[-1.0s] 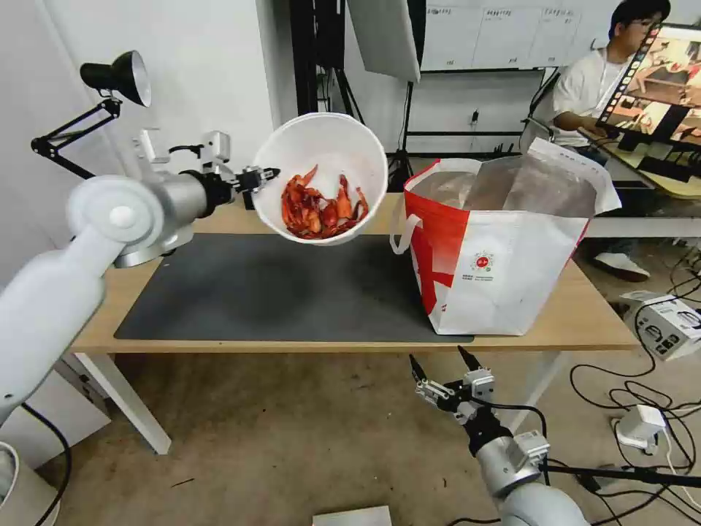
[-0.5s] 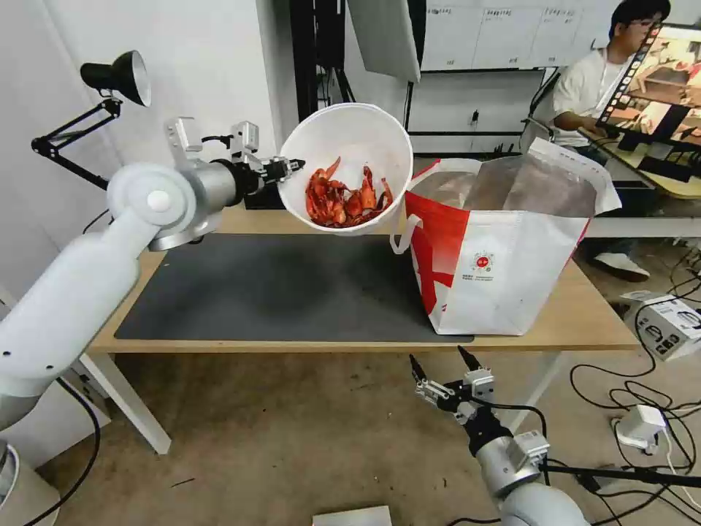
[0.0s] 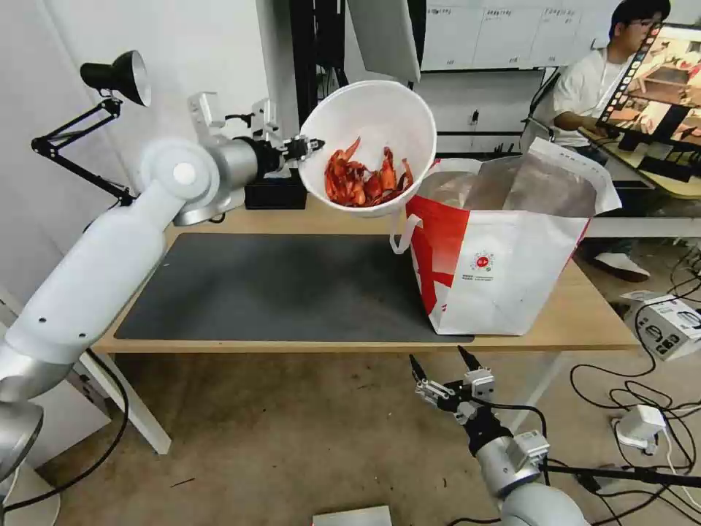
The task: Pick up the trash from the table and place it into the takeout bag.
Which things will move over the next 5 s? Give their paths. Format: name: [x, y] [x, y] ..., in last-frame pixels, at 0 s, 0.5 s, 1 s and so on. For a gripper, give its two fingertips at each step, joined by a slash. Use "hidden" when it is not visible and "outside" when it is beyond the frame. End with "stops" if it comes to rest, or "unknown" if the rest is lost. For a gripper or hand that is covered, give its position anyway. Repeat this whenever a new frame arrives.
white plastic bowl with crayfish shells: [367, 148] [403, 144] [439, 140] [464, 136] [468, 141] [469, 158] [471, 178] [467, 195] hidden hidden hidden
robot's left gripper: [323, 141]/[323, 140] [365, 126]/[365, 126] [396, 125]/[396, 125] [412, 123]/[413, 123] [420, 132]/[421, 132] [414, 146]/[414, 146] [423, 164]/[423, 164] [418, 172]/[423, 173] [396, 158]/[428, 160] [340, 166]/[382, 175] [272, 192]/[312, 199]

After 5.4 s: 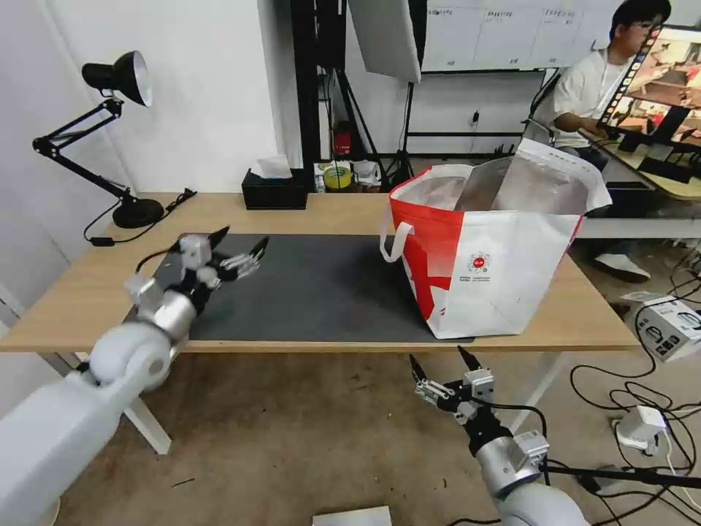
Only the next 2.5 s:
robot's left gripper: [226, 230]/[267, 240] [199, 266]/[243, 275] [167, 292]/[213, 299] [146, 316]/[194, 319] [127, 349]/[176, 348] [128, 358]/[176, 357]

